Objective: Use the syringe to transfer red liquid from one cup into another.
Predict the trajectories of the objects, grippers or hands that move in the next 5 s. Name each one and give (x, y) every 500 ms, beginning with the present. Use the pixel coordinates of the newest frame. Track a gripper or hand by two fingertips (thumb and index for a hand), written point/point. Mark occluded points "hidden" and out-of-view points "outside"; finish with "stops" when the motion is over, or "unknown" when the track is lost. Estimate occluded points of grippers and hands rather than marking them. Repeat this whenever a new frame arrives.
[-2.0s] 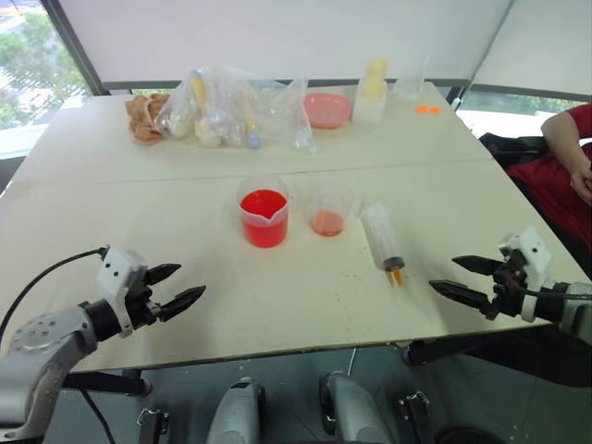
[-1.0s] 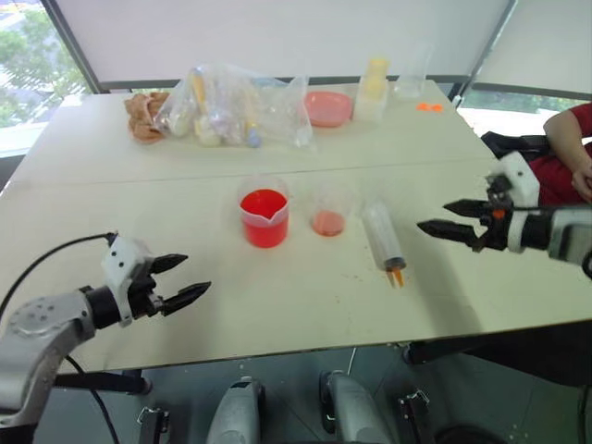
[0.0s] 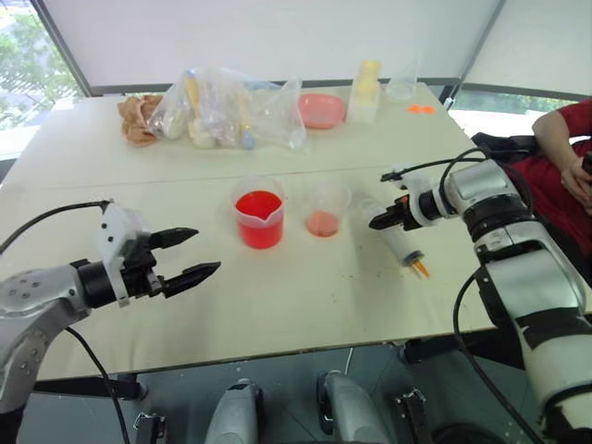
clear syringe with orange tip: (393, 233) (328, 129) (264, 70) (244, 149) (238, 155) (238, 157) (242, 159) (249, 158) (254, 156) (253, 160) (247, 147)
left gripper: (199, 231)/(221, 264) (177, 205)/(200, 231) (158, 178)/(183, 200) (185, 127)/(212, 152) (206, 90)/(235, 118) (197, 87)/(226, 116) (212, 94)/(232, 117) (242, 101)/(246, 114) (244, 91)/(249, 105) (233, 79)/(246, 103) (194, 80)/(226, 117)
right gripper: (368, 226)/(377, 219) (310, 100)/(331, 97) (240, 30)/(282, 30) (220, 134)/(252, 119) (216, 145)/(246, 129) (215, 149)/(246, 134) (221, 153)/(250, 139) (230, 151)/(259, 139) (235, 148)/(264, 138) (234, 155)/(263, 145) (226, 143)/(255, 132)

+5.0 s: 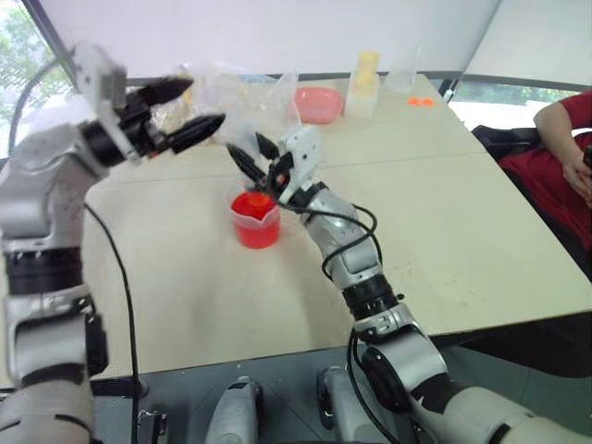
clear syringe with orange tip: (247, 147) (300, 87) (369, 96) (346, 122) (339, 135) (335, 143) (333, 148) (330, 153) (347, 143) (393, 113) (430, 154)
left gripper: (194, 80)/(226, 117) (198, 135)/(224, 160) (245, 88)/(271, 116) (295, 21)/(327, 59) (313, 30)/(344, 73) (317, 39)/(344, 80) (322, 61)/(339, 89) (327, 84)/(333, 98) (315, 107)/(320, 123) (280, 144)/(293, 177) (265, 209)/(279, 254)
right gripper: (226, 143)/(255, 132) (282, 64)/(319, 70) (357, 76)/(392, 84) (331, 108)/(364, 110) (322, 125)/(355, 122) (318, 133)/(350, 129) (315, 136)/(346, 130) (312, 138)/(343, 132) (330, 125)/(357, 119) (380, 87)/(400, 84) (414, 142)/(428, 138)
seated person's left-side hand: (590, 173)/(590, 194) (590, 178)/(590, 198) (590, 174)/(590, 196) (583, 170)/(576, 188) (575, 155)/(552, 176) outside outside outside outside outside outside

